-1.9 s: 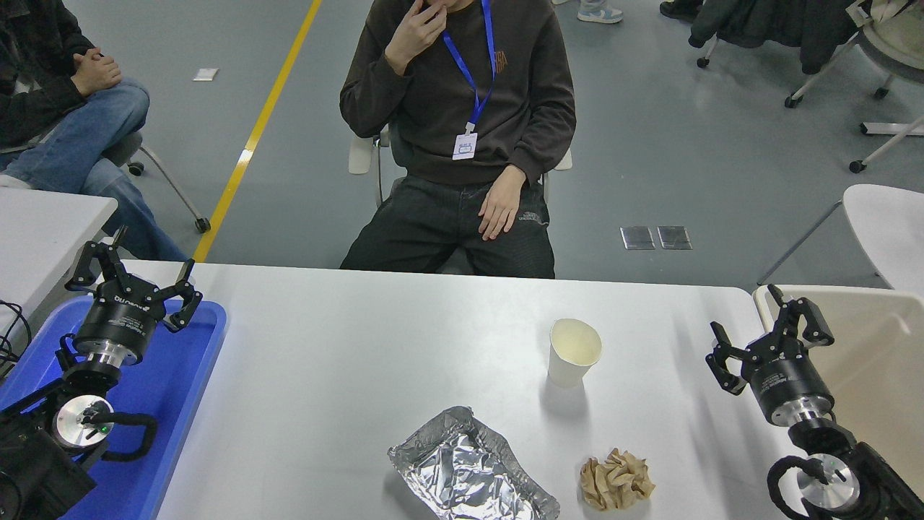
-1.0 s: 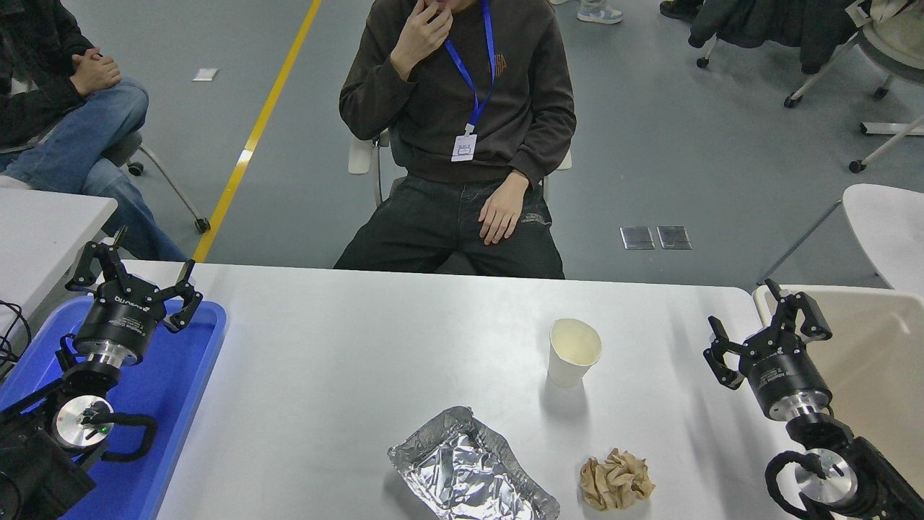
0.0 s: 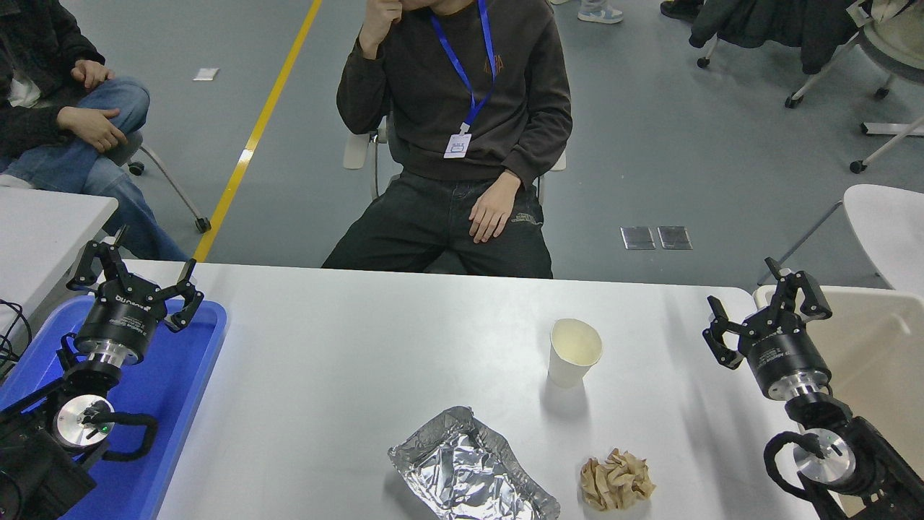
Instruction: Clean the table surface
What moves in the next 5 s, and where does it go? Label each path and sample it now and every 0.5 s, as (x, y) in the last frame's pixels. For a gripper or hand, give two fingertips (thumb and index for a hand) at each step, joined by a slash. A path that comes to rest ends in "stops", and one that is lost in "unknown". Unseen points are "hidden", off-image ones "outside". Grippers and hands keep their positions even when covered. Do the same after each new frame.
left hand of person with lanyard: (391, 1)/(403, 4) (386, 1)/(397, 3) (388, 1)/(400, 4) (397, 4)/(411, 2) (410, 13)/(426, 0) (410, 13)/(427, 0) (410, 13)/(427, 0) (410, 13)/(427, 0) (410, 13)/(427, 0) (410, 13)/(427, 0) (401, 9)/(414, 0)
left hand of person in blue jeans: (118, 111)/(124, 137) (118, 112)/(125, 138) (115, 114)/(123, 136) (102, 108)/(122, 123) (111, 111)/(119, 142) (101, 112)/(108, 136) (118, 114)/(128, 133) (158, 123)/(168, 146) (152, 123)/(168, 142) (129, 131)/(144, 145) (118, 141)/(128, 160)
right hand of person in blue jeans: (79, 72)/(88, 88) (77, 74)/(87, 90) (79, 73)/(89, 88) (96, 63)/(108, 75) (122, 85)/(143, 105) (102, 110)/(122, 133) (115, 125)/(133, 153) (157, 130)/(169, 166) (158, 131)/(168, 155) (127, 134)/(138, 158) (119, 129)/(127, 153)
robot's right gripper: (771, 258)/(717, 291) (767, 255)/(715, 292) (759, 244)/(711, 286) (720, 238)/(692, 291) (671, 263)/(675, 312) (616, 299)/(648, 322) (572, 319)/(617, 316) (551, 335)/(598, 320) (557, 339)/(603, 319) (562, 349)/(608, 331) (563, 348)/(606, 333)

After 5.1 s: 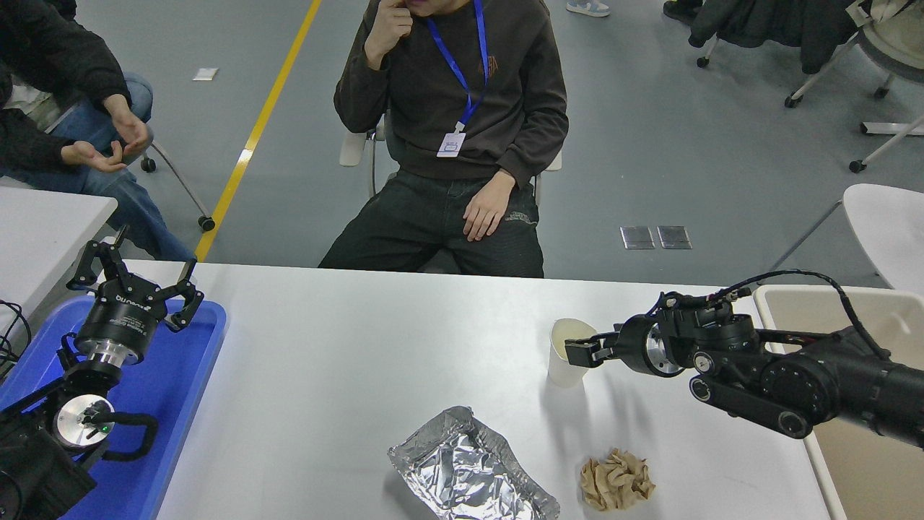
white paper cup: (573, 352) (575, 355) (572, 344) (579, 320) (610, 291) (648, 270) (690, 260) (794, 267) (872, 289) (888, 318) (892, 350)
left hand of person with lanyard: (399, 7)/(410, 0) (386, 3)/(396, 4) (385, 3)/(396, 4) (386, 3)/(396, 4) (387, 6)/(392, 2) (387, 8)/(387, 0) (387, 9)/(387, 0) (386, 9)/(386, 0) (387, 3)/(399, 6) stops
right hand of person with lanyard: (465, 217)/(465, 234) (465, 217)/(465, 234) (465, 217)/(465, 234) (465, 217)/(465, 234) (465, 217)/(465, 234) (465, 217)/(465, 234) (465, 217)/(465, 234) (463, 217)/(463, 234) (456, 214)/(455, 231) (440, 152)/(433, 163) outside
left hand of person in blue jeans: (115, 143)/(124, 165) (130, 89)/(143, 99) (139, 116)/(160, 136) (137, 117)/(153, 141) (138, 123)/(157, 145) (141, 129)/(163, 148) stops
right hand of person in blue jeans: (118, 127)/(126, 152) (140, 120)/(150, 143) (139, 120)/(155, 153) (139, 123)/(157, 155) (140, 128)/(159, 159) (141, 134)/(163, 165) stops
robot's right gripper: (565, 346)/(601, 334) (583, 348)/(583, 348) (575, 339)/(575, 339) (583, 317)/(583, 317) (614, 283)/(614, 283) (654, 261)/(654, 261) (698, 253)/(698, 253) (809, 263)/(809, 263) (894, 289)/(894, 289) (909, 315)/(909, 315) (911, 350)/(911, 350)

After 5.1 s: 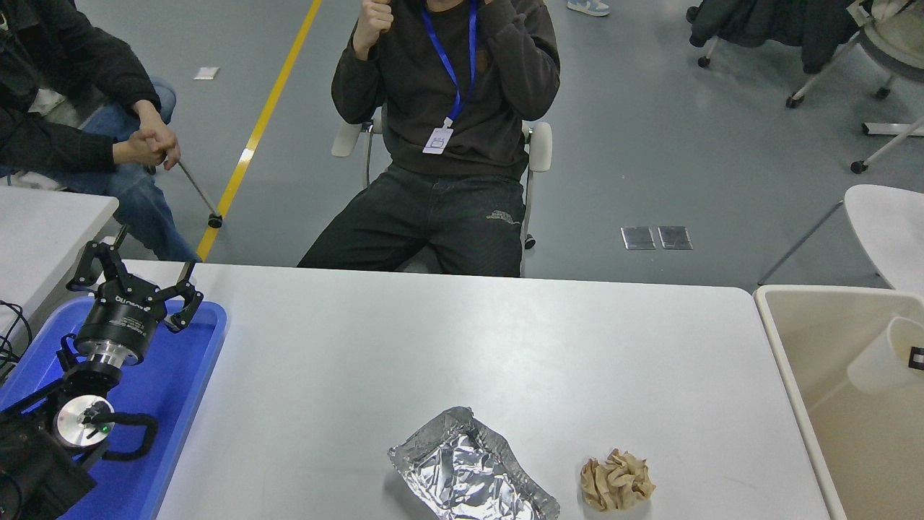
white paper cup: (892, 357) (901, 361) (902, 378) hidden hidden hidden hidden hidden hidden hidden hidden
left hand of person with lanyard: (380, 1)/(391, 7) (378, 1)/(388, 7) (387, 1)/(397, 6) (407, 1)/(400, 6) (413, 4)/(406, 10) (419, 4)/(413, 10) (421, 1)/(421, 7) (411, 0)/(417, 5) (398, 0)/(407, 2) (388, 0)/(397, 1) (401, 0)/(410, 1)
left hand of person in blue jeans: (146, 133)/(165, 149) (146, 134)/(165, 149) (146, 134)/(165, 149) (146, 134)/(165, 149) (146, 134)/(165, 149) (146, 133)/(165, 147) (146, 134)/(165, 148) (145, 130)/(164, 146) (145, 122)/(162, 142) (144, 120)/(162, 142) (122, 116)/(142, 142)
right hand of person in blue jeans: (141, 134)/(165, 166) (140, 134)/(163, 166) (140, 134)/(163, 166) (140, 134)/(163, 166) (141, 134)/(165, 166) (143, 133)/(165, 165) (141, 134)/(164, 166) (141, 133)/(161, 164) (144, 131)/(158, 161) (144, 130)/(156, 159) (125, 129)/(140, 159)
robot's right gripper: (909, 355)/(909, 355) (920, 360)/(920, 360) (897, 377)/outside (903, 377)/outside (923, 356)/outside outside outside outside (911, 194)/(846, 237) (834, 221)/(769, 256) (802, 243)/(739, 272)

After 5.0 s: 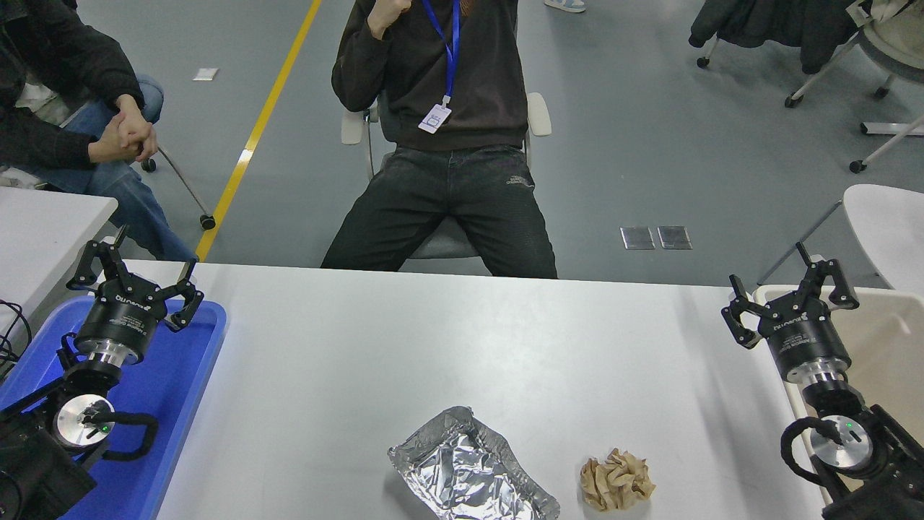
left hand of person with lanyard: (401, 0)/(410, 1) (416, 0)/(424, 6) (431, 0)/(434, 7) (420, 0)/(427, 6) (401, 0)/(409, 6) (403, 0)/(411, 5) (411, 0)/(412, 7) (414, 0)/(410, 7) (398, 0)/(404, 4) stops
robot's right gripper: (802, 244)/(740, 272) (790, 253)/(731, 283) (757, 234)/(707, 277) (682, 246)/(659, 299) (605, 274)/(613, 318) (529, 355)/(563, 365) (503, 402)/(544, 384) (483, 415)/(524, 391) (449, 443)/(492, 406) (429, 470)/(472, 429) (443, 453)/(486, 416)

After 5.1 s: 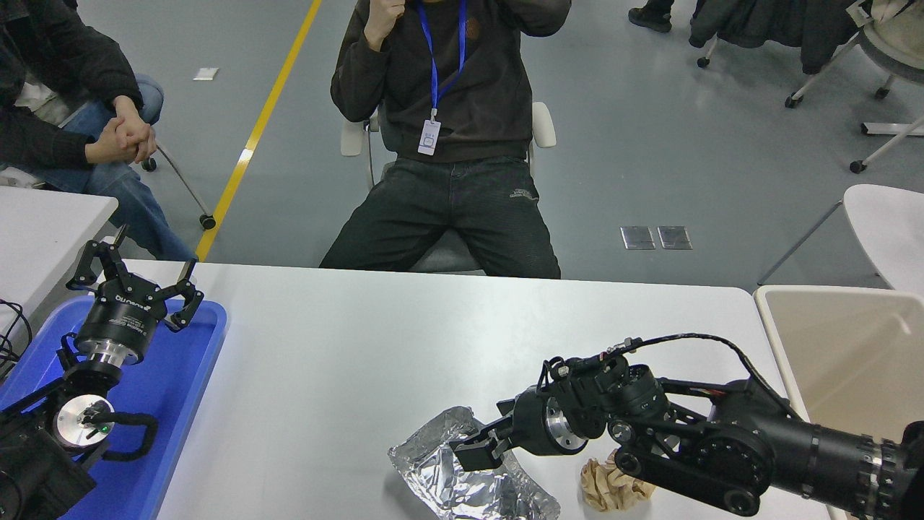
crumpled foil tray: (472, 471) (472, 471) (472, 471) (468, 478) (479, 462) (501, 436) (528, 422) (572, 401) (625, 345) (690, 285) (788, 253)
right hand of person with lanyard: outside (443, 4)/(446, 0) outside outside outside outside outside (455, 9)/(459, 0) (452, 120)/(456, 124) (448, 229)/(452, 245) (444, 222)/(442, 234)
robot's right gripper: (447, 452)/(490, 416) (462, 461)/(506, 430) (470, 465)/(505, 441) (486, 462)/(486, 462) (497, 437)/(497, 437) (518, 403)/(518, 403) (541, 385)/(541, 385) (581, 365)/(581, 365) (616, 316)/(616, 316) (705, 254)/(705, 254) (801, 236)/(801, 236)

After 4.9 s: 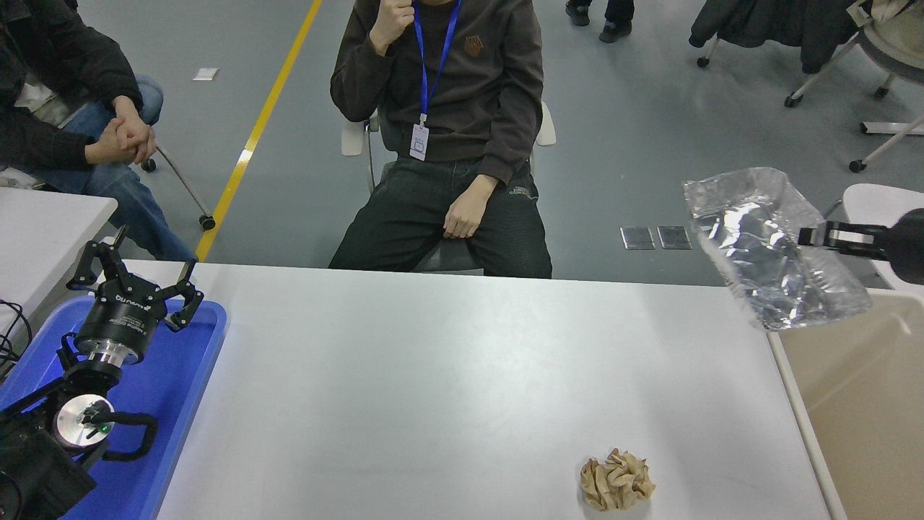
crumpled foil tray: (772, 248) (850, 270) (883, 304) (889, 378) (896, 401) (896, 403) hidden hidden hidden hidden hidden
robot's right gripper: (780, 235)/(780, 235) (873, 263)/(873, 263) (911, 305)/(911, 305) (920, 366)/(920, 366) outside outside (910, 376)/outside outside outside outside/(899, 259) (872, 218)/(805, 249)

